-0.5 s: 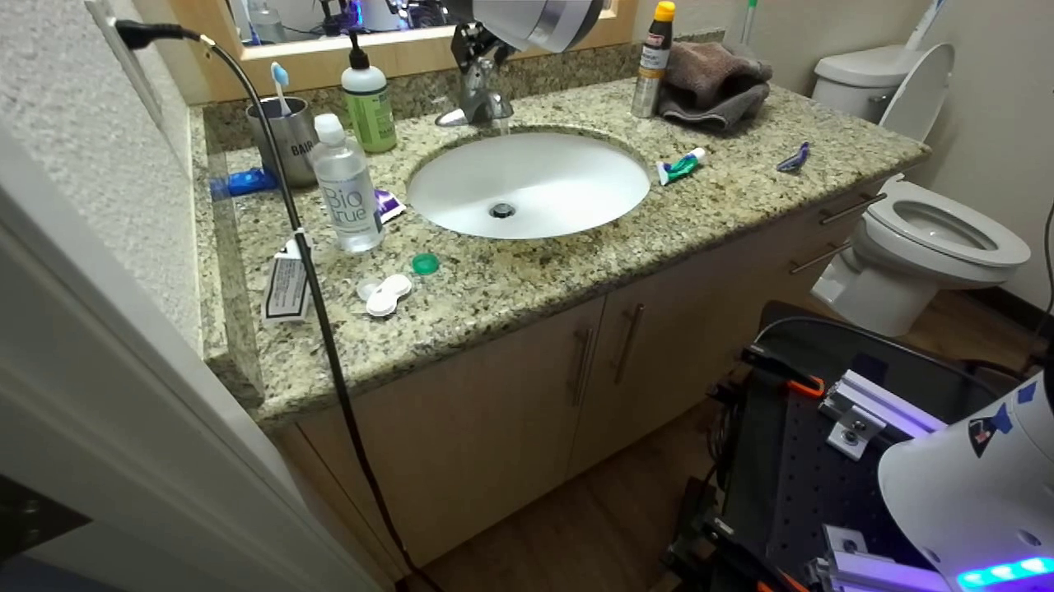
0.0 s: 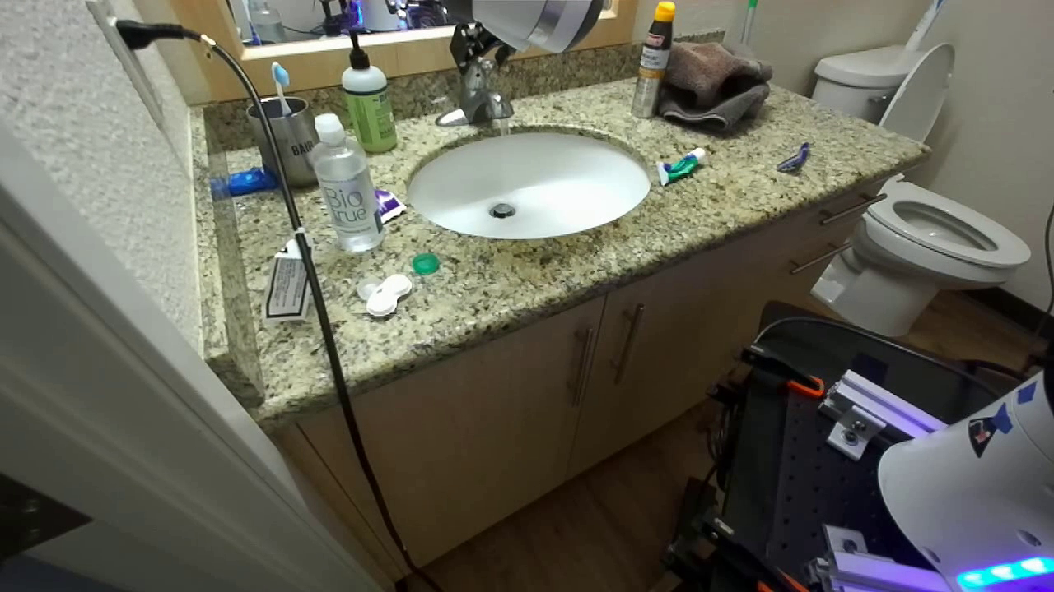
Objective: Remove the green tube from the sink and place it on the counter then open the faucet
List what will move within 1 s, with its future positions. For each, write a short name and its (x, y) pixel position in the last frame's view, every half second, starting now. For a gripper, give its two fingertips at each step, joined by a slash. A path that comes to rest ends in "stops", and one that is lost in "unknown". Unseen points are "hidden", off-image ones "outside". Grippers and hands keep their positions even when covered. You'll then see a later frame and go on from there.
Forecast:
gripper: (463, 68)/(497, 59) (468, 37)/(482, 34) outside

